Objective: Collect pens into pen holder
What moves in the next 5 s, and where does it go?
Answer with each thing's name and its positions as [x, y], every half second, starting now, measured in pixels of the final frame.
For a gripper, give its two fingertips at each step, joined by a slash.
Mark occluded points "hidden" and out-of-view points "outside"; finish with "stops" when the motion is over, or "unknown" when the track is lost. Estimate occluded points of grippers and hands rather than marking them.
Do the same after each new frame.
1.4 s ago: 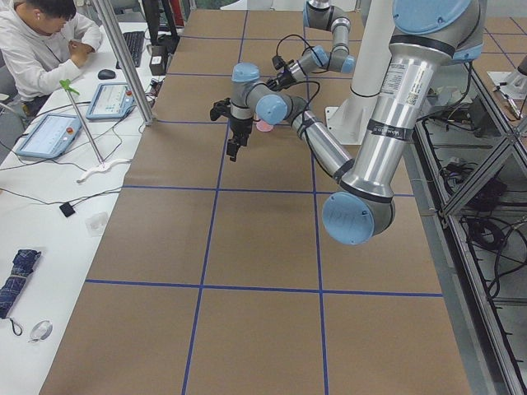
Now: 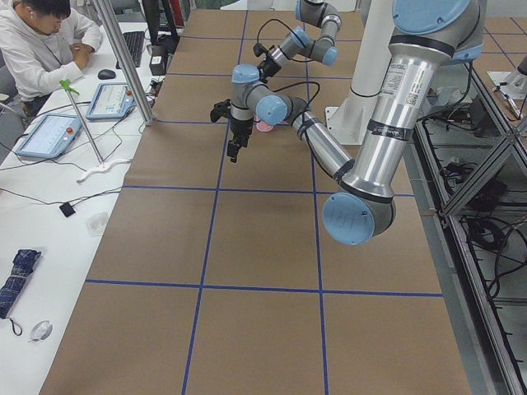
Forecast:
robot's left gripper: [234, 162]/[244, 148] [239, 183]/[248, 168] [243, 222]/[251, 200] [248, 275]/[255, 246] [258, 292]/[264, 261] [257, 292]/[263, 261] [257, 292]/[263, 261] [260, 295]/[266, 264] [266, 300]/[270, 268] [269, 302]/[273, 271] [271, 303]/[275, 271]
robot's right gripper: [246, 94]/[244, 85] [227, 71]/[229, 62] [226, 39]/[224, 29] [234, 17]/[231, 8] [252, 9]/[250, 1] [258, 8]/[256, 0] stops

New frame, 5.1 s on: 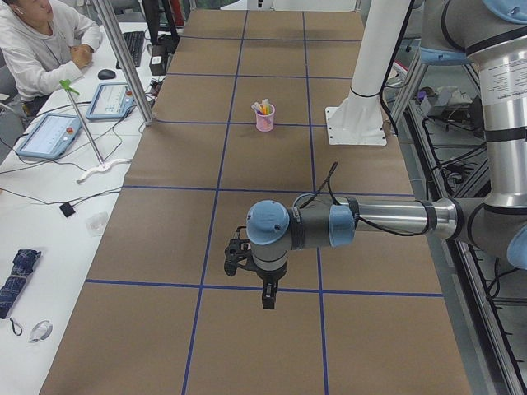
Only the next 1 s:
robot's left gripper: [270, 302]/[275, 271] [266, 293]/[272, 262] [263, 286]/[270, 256]

